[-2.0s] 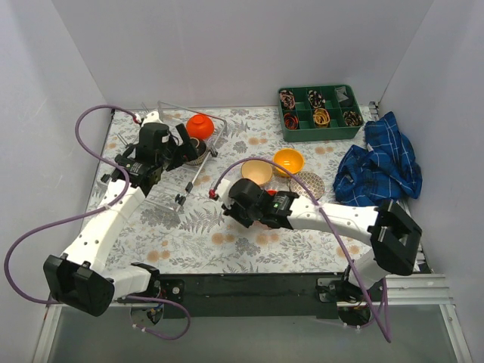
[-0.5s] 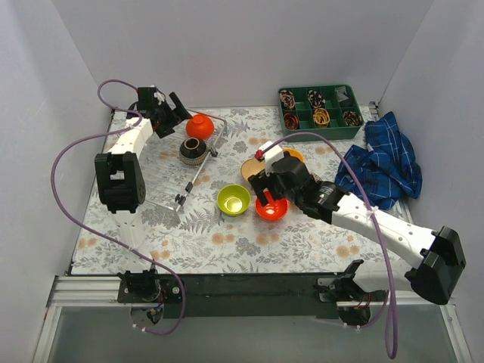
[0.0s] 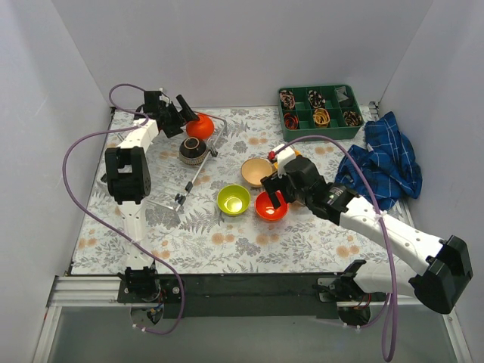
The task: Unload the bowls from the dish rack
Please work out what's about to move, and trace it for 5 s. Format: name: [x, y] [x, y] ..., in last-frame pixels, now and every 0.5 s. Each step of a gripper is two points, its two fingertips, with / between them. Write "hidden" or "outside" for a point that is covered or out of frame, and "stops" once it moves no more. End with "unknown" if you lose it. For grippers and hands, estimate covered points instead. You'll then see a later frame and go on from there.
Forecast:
red-orange bowl: [200, 126] [200, 126] [199, 128] [171, 126] [177, 133] [204, 153] [232, 173] [248, 190] [254, 193] [264, 195] [272, 199]
robot's left gripper: [183, 131]/[199, 119] [186, 131]/[200, 118] [185, 132]/[193, 121] [156, 131]/[166, 120] [142, 122]/[156, 113] [175, 126]/[194, 130] [214, 160]/[227, 176] [238, 180]/[245, 201] [246, 180]/[251, 202] [241, 180]/[250, 205] [192, 159]/[218, 171]
robot's right gripper: [270, 193]/[292, 178] [271, 193]/[292, 178] [270, 194]/[291, 180] [270, 196]/[290, 181] [267, 200]/[286, 185] [258, 193]/[275, 177] [256, 178]/[270, 164] [252, 177]/[260, 162] [252, 195]/[252, 186] [256, 195]/[256, 195] [264, 210]/[264, 210]

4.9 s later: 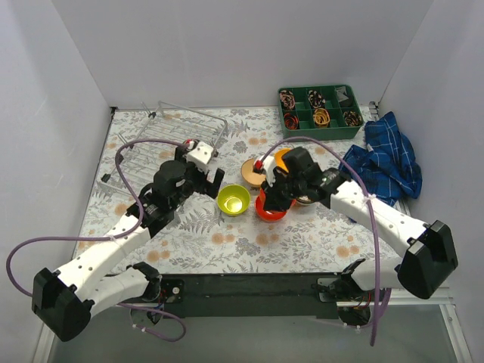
dark brown bowl with patterned rim: [193, 153] [193, 153] [193, 153] [193, 153] [193, 153] [193, 153] [193, 153] [194, 154] [194, 154] [193, 150] [185, 141]
robot's left gripper: [198, 160]/[223, 175] [178, 163]/[206, 163] [178, 161]/[206, 159] [166, 156]/[191, 147] [166, 160]/[182, 145] [174, 156]/[188, 142] [178, 156]/[190, 142] [181, 158]/[192, 143] [181, 158]/[189, 145] [179, 156]/[187, 143] [166, 146]/[177, 136]
robot's right gripper: [264, 206]/[265, 206] [259, 208]/[259, 208] [253, 214]/[267, 198] [258, 206]/[278, 190] [264, 205]/[285, 190] [265, 206]/[286, 191] [265, 208]/[284, 192] [264, 210]/[284, 194] [264, 211]/[283, 194] stops

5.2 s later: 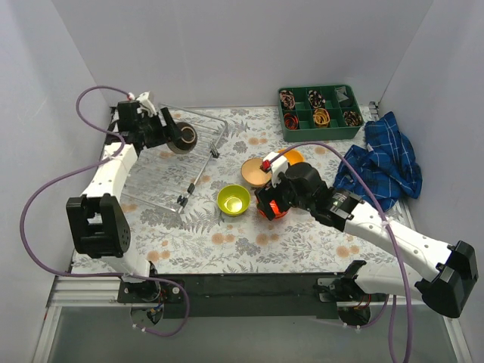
dark brown bowl with patterned rim: [181, 138] [220, 154] [244, 178] [252, 183] [258, 179] [259, 171] stops
robot's left gripper: [168, 139]/[183, 134] [208, 144]/[224, 156] [234, 168]/[242, 189] [248, 172]/[253, 194] [250, 179]/[252, 186] [208, 159]/[232, 179] [180, 168]/[208, 167] [178, 167]/[205, 161] [174, 165]/[198, 153] [144, 163]/[170, 150] [106, 201]/[133, 187]
robot's right gripper: [258, 205]/[276, 187] [265, 182]/[281, 165] [264, 173]/[273, 158] [256, 181]/[258, 168] [255, 186]/[255, 185] [255, 170]/[256, 168] [245, 174]/[246, 172] [245, 178]/[254, 171] [239, 158]/[258, 149] [331, 142]/[363, 143] [354, 191]/[387, 192]

